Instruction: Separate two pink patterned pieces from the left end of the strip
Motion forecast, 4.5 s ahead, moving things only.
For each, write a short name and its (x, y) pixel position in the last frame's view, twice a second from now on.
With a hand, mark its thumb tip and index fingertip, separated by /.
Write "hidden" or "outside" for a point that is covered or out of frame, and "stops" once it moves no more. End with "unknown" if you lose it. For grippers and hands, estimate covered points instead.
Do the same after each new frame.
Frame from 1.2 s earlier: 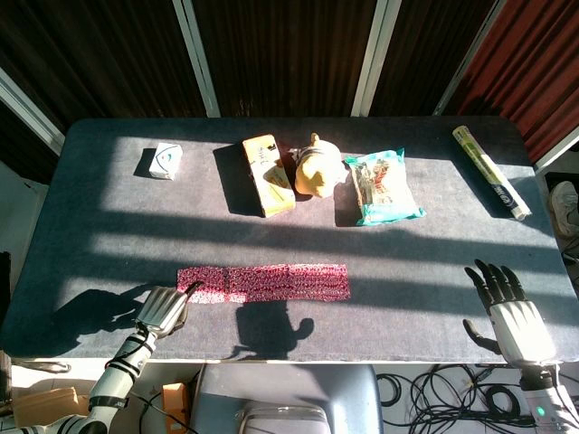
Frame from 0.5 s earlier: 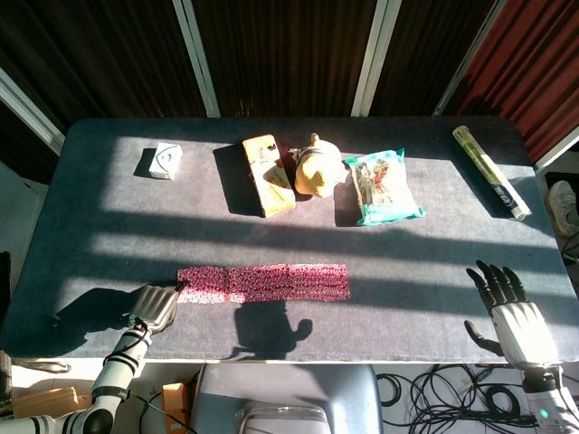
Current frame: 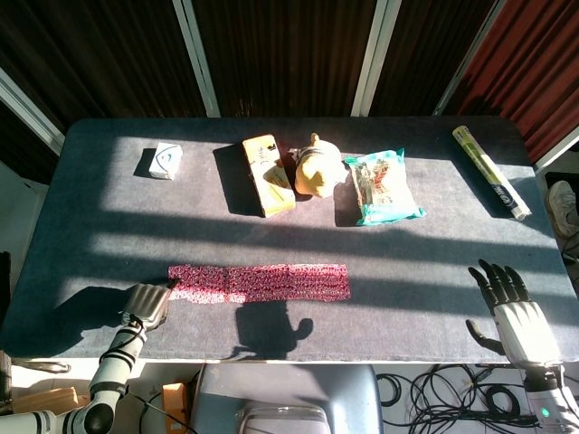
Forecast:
pink patterned card: (179, 282) (162, 275) stops
pink patterned card: (198, 284) (198, 284) (198, 284) (198, 284) (198, 284) (197, 285) (194, 294) (184, 309) (172, 319) (167, 322)
left robot hand: (166, 302)/(177, 280) (139, 287)/(146, 265) (140, 283)/(147, 259) (169, 301)/(183, 275) (184, 312)/(200, 285) (182, 312)/(199, 287) (177, 320)/(196, 296) (166, 335)/(186, 312) (147, 350)/(167, 323) (118, 339)/(126, 299)

